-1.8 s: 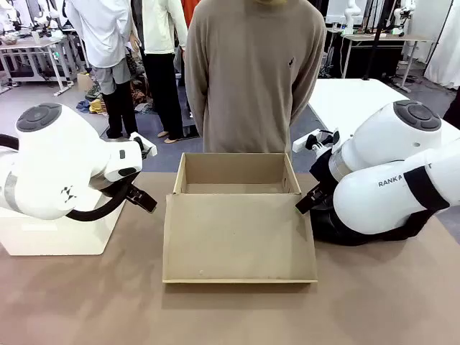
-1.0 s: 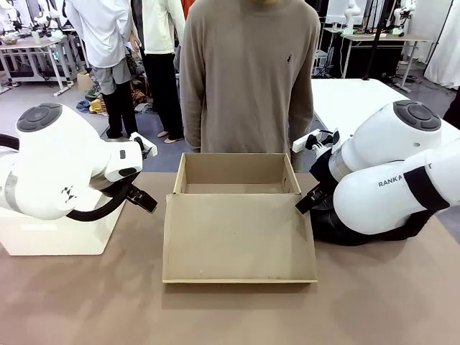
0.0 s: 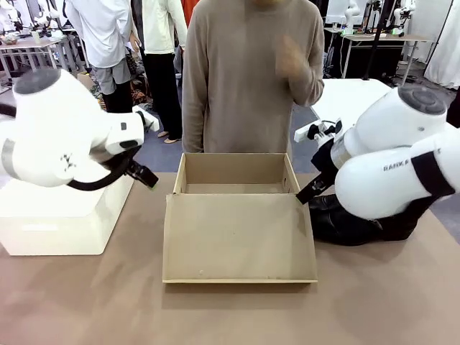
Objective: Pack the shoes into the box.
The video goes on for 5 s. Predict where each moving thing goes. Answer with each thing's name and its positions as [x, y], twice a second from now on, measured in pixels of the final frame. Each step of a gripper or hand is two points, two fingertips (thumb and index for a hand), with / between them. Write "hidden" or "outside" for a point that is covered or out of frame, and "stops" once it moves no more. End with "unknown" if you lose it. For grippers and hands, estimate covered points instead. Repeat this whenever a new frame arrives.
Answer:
white tissue paper: [56, 187] [56, 187] [56, 187] [56, 187] [56, 187] [56, 187] [56, 187] [56, 187] [55, 186] [55, 186] [89, 118]
hand on the left: outside outside outside outside outside outside outside [167, 153]/[160, 161] [115, 161]/[103, 164] [63, 170]/[47, 167] [88, 95]/[75, 94]
hand on the right: [283, 45]/[286, 36] [287, 96]/[290, 94] [291, 148]/[294, 152] outside outside outside outside outside outside [282, 161]/[285, 169] [253, 121]/[249, 138]
robot's left gripper: [154, 187]/[129, 172] [154, 161]/[128, 145] [154, 155]/[128, 138] [152, 147]/[133, 126] [143, 143]/[132, 120] [137, 148]/[129, 124] stops
robot's right gripper: [324, 185]/[300, 201] [331, 160]/[307, 174] [336, 147]/[313, 162] [336, 133]/[320, 150] [334, 128]/[328, 147] [336, 131]/[332, 150] [338, 132]/[334, 151] [338, 133]/[334, 151] [340, 133]/[335, 152] [358, 128]/[358, 149] [381, 117]/[391, 141]

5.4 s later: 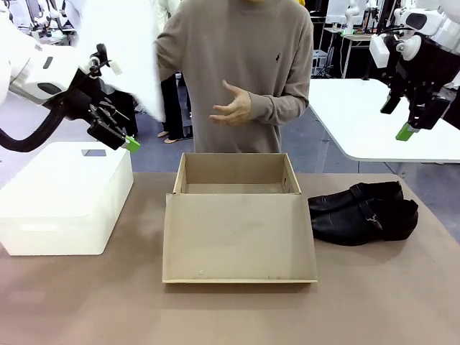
white tissue paper: [124, 50] [215, 104] [236, 155] [237, 171] [238, 194] [241, 217] stops
hand on the left: [124, 18]/[115, 20] [175, 83]/[169, 82] [182, 127]/[178, 138] [195, 135]/[190, 144] [204, 177]/[198, 187] [217, 224]/[209, 241] [293, 220]/[296, 244] [269, 209]/[268, 231] [233, 208]/[222, 238] [237, 239]/[219, 263] [231, 214]/[220, 240]
hand on the right: [224, 82]/[213, 108] [254, 101]/[249, 117] [278, 129]/[271, 138] [273, 125]/[266, 132] [272, 136]/[267, 143] [276, 146]/[275, 153] [263, 144]/[262, 152] [250, 136]/[246, 147] [227, 183]/[233, 195] [235, 180]/[238, 195] [252, 182]/[258, 195]
robot's right gripper: [385, 115]/[398, 139] [384, 115]/[397, 139] [381, 121]/[395, 145] [382, 136]/[396, 158] [385, 146]/[397, 166] [385, 146]/[398, 166] [385, 150]/[396, 170] [383, 163]/[390, 182] [380, 171]/[386, 189] stops

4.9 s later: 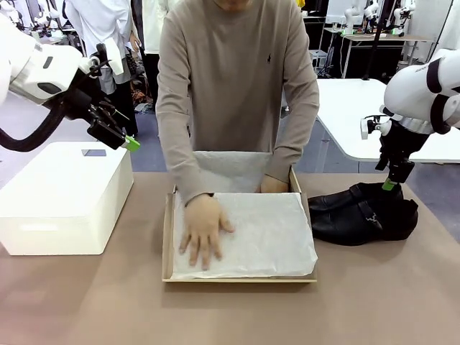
black leather shoe: [356, 198] [356, 198] [356, 198] [356, 198] [356, 198] [356, 198] [356, 197] [357, 195] [358, 191] [360, 169] [355, 143]
hand on the left: [233, 230]/[219, 259] [224, 149]/[223, 166] [224, 150]/[218, 166] [218, 139]/[213, 151] [212, 128]/[208, 135] [208, 152]/[202, 158] [200, 160]/[195, 168] outside outside outside outside
hand on the right: [257, 191]/[263, 203] [234, 147]/[239, 165] [252, 154]/[250, 169] [259, 144]/[263, 155] [267, 134]/[276, 140] [292, 169]/[297, 177] [293, 172]/[298, 179] outside outside outside outside
robot's right gripper: [379, 170]/[385, 188] [376, 168]/[382, 186] [371, 168]/[377, 185] [372, 170]/[378, 187] [371, 173]/[378, 190] [371, 175]/[378, 191] [372, 183]/[376, 192] [374, 188]/[375, 190] [377, 186]/[378, 187] [383, 161]/[383, 162] [383, 133]/[383, 134]

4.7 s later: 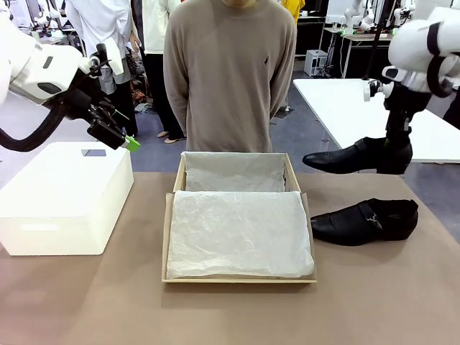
black leather shoe: [361, 157] [351, 134] [328, 130] [328, 131] [324, 134] [293, 139] [267, 148] [252, 160] [241, 171] [240, 175] [240, 180]
robot's right gripper: [385, 148]/[385, 149] [376, 126]/[376, 127] [355, 121]/[355, 122] [355, 124]/[356, 124] [354, 125]/[354, 125] [324, 131]/[324, 132] [292, 140]/[292, 141] [276, 149]/[276, 150] [270, 163]/[270, 164] [270, 170]/[270, 170] [266, 172]/[266, 173]

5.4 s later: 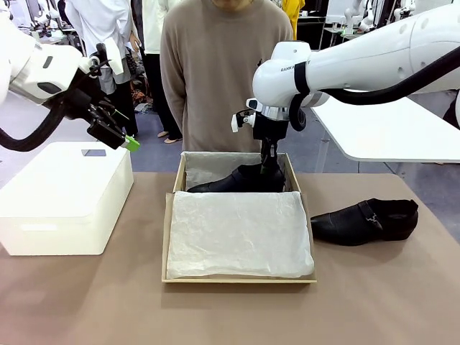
black leather shoe: [239, 183] [240, 186] [241, 189] [241, 193] [241, 193] [241, 193] [241, 193] [241, 193] [239, 190] [236, 185] [234, 180]
hand on the left: outside outside outside outside outside outside [182, 169]/[177, 175] [181, 170]/[177, 176] [184, 166]/[178, 174] [191, 159]/[180, 169] [197, 152]/[181, 165]
hand on the right: outside outside outside outside outside outside [279, 166]/[284, 175] [264, 183]/[269, 192] [259, 188]/[265, 198] [250, 186]/[258, 192] [241, 185]/[250, 186]
robot's right gripper: [264, 174]/[265, 175] [264, 172]/[265, 177] [268, 157]/[270, 168] [269, 155]/[271, 168] [283, 142]/[286, 153] [323, 108]/[325, 119] [348, 111]/[351, 124] [364, 125]/[372, 140] [362, 130]/[371, 145] [362, 129]/[371, 145] [364, 131]/[374, 147]

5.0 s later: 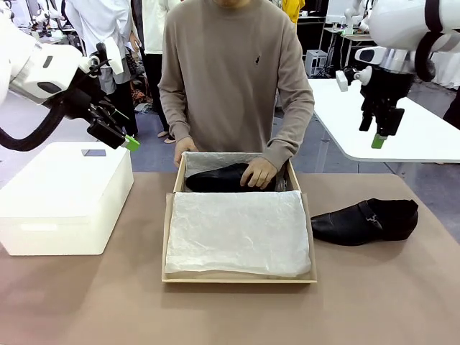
white tissue paper: [238, 216] [237, 211] [236, 204] [237, 212] [238, 220] stops
hand on the left: [197, 152]/[181, 165] [201, 141]/[191, 151] [206, 122]/[198, 132] [214, 138]/[208, 148] [222, 153]/[219, 164] [225, 165]/[218, 179] [225, 174]/[215, 191] [226, 175]/[217, 191] [227, 173]/[221, 190] [226, 150]/[218, 165] [226, 120]/[219, 130]
hand on the right: [241, 185]/[250, 186] [247, 177]/[251, 183] [255, 162]/[253, 175] [263, 171]/[265, 179] [270, 179]/[278, 184] [259, 183]/[267, 189] [247, 184]/[253, 194] [240, 180]/[246, 192] [235, 176]/[241, 191] [256, 162]/[262, 175] [275, 144]/[280, 152]
robot's right gripper: [364, 131]/[374, 147] [392, 144]/[404, 161] [402, 168]/[414, 188] [398, 180]/[410, 199] [399, 178]/[411, 198] [395, 180]/[406, 199] [389, 177]/[398, 196] [388, 183]/[396, 201] [386, 186]/[394, 203] [383, 190]/[392, 208] [381, 196]/[392, 213]

